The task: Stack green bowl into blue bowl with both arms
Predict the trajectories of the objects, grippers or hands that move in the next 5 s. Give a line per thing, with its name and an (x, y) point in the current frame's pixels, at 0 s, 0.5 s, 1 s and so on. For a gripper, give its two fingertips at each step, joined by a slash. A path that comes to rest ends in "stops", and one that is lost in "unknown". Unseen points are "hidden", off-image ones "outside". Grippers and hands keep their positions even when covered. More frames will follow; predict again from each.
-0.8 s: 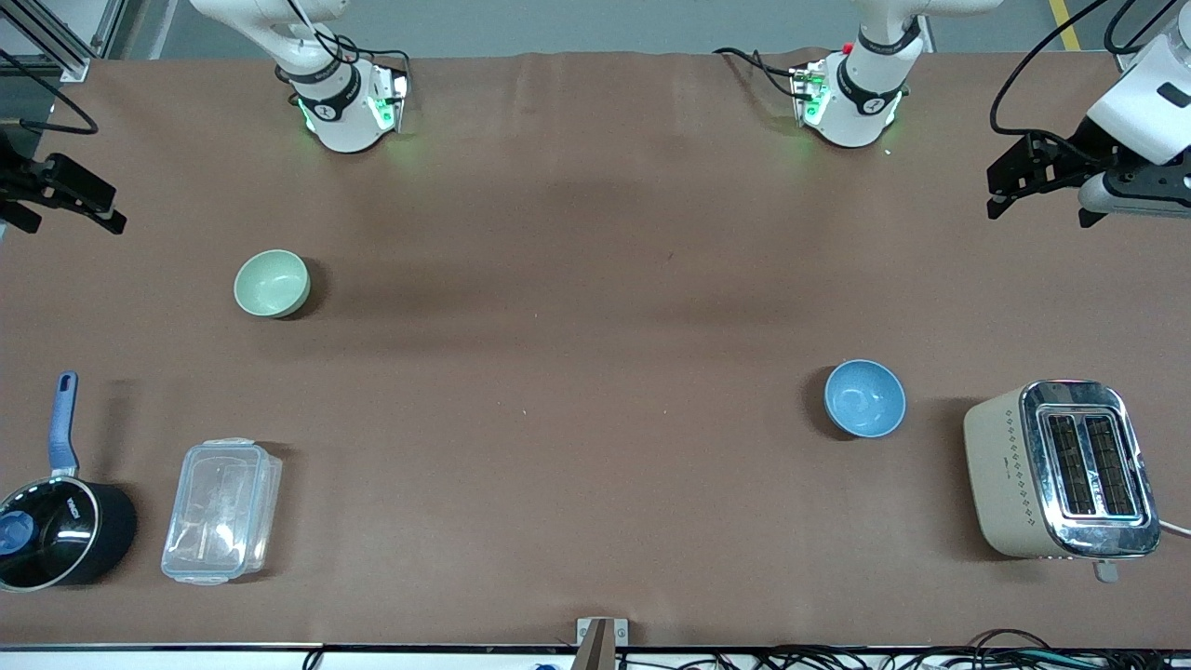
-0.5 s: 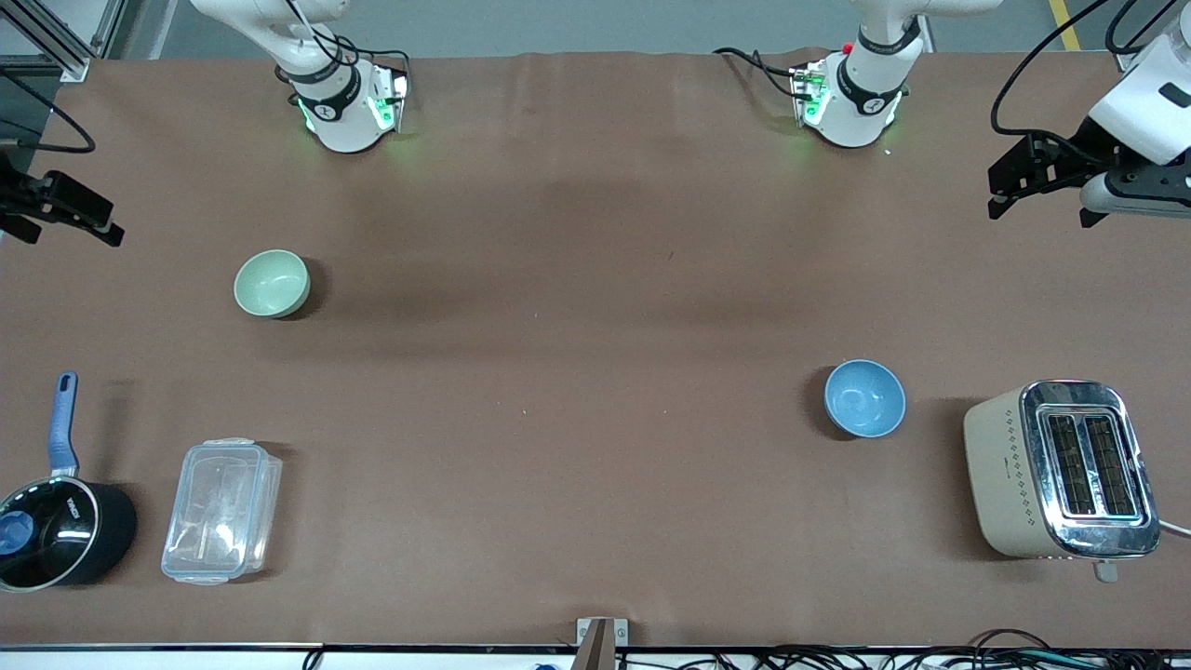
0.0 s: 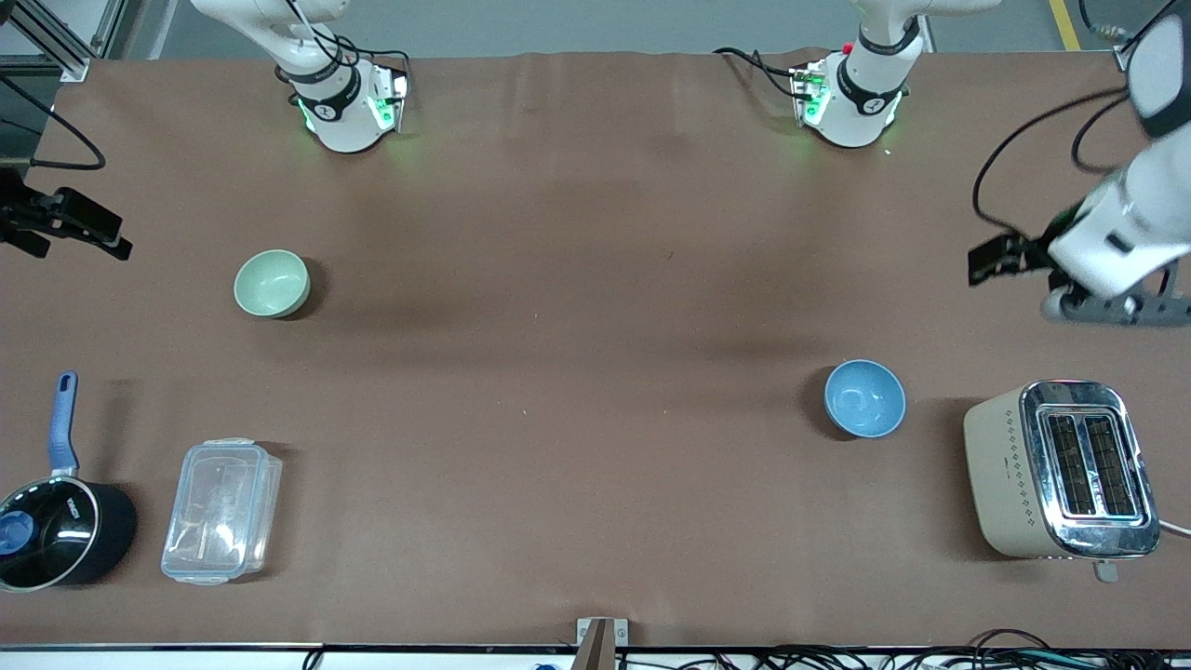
green bowl: (272, 283) (272, 283) (272, 283) (272, 283) (272, 283) (272, 283) (281, 282) (284, 280) (307, 282) (379, 299) (479, 312)
blue bowl: (865, 398) (865, 398) (865, 398) (862, 394) (840, 387) (745, 376) (627, 349) (559, 338) (549, 339) stops
robot's left gripper: (974, 279)/(1047, 283) (930, 359)/(990, 361) (891, 383)/(944, 385) (885, 384)/(914, 385) (878, 391)/(881, 391) (774, 377)/(777, 376) (658, 339)/(661, 338) (581, 325)/(584, 325) (570, 347)/(597, 340) (709, 398)/(770, 386) (870, 344)/(948, 343)
robot's right gripper: (49, 250)/(125, 253) (59, 258)/(134, 259) (75, 285)/(143, 283) (113, 307)/(165, 305) (196, 310)/(235, 309) (227, 293)/(264, 291) (246, 287)/(264, 286) (257, 286)/(259, 285) (238, 281)/(240, 281) (348, 300)/(350, 300) (456, 308)/(458, 308)

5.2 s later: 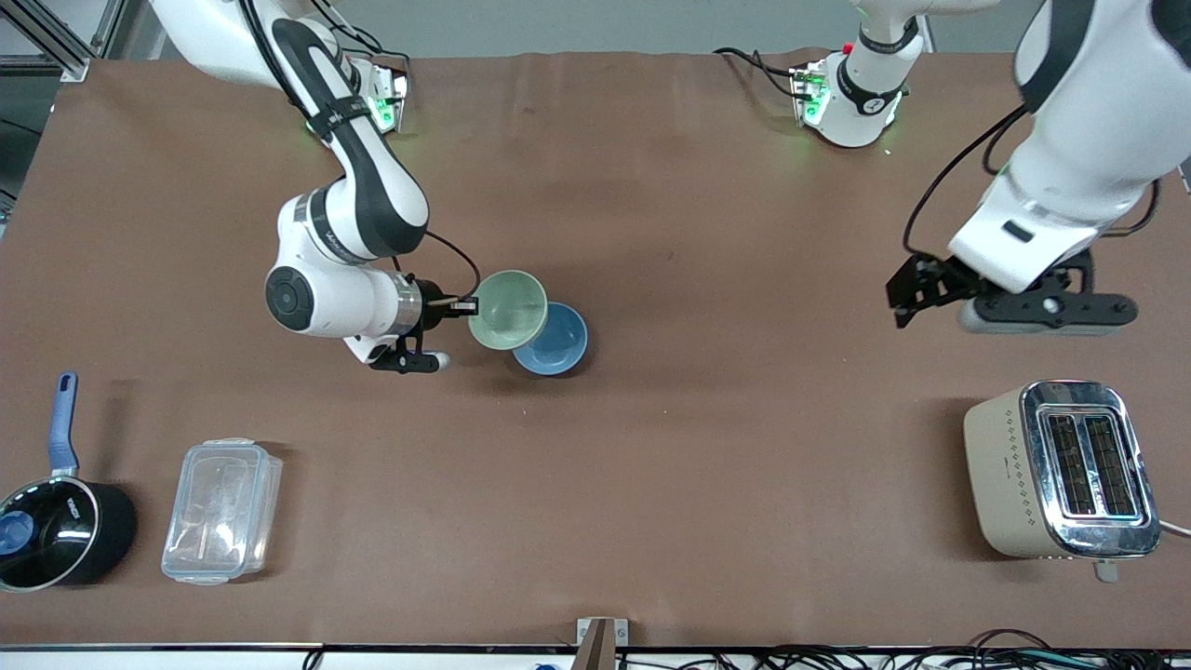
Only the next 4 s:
green bowl: (508, 309) (537, 324) (545, 326) (546, 329) stops
robot's left gripper: (901, 322)/(981, 325) (973, 253)/(1058, 258) (974, 238)/(1059, 243) (967, 235)/(1050, 241) (964, 232)/(1047, 238) stops
robot's right gripper: (473, 308)/(475, 308) (504, 322)/(506, 322) (510, 322)/(512, 322) (505, 326)/(511, 327) (478, 335)/(515, 337) (309, 356)/(354, 364) (135, 326)/(184, 335) (76, 281)/(144, 282) (114, 192)/(190, 195)

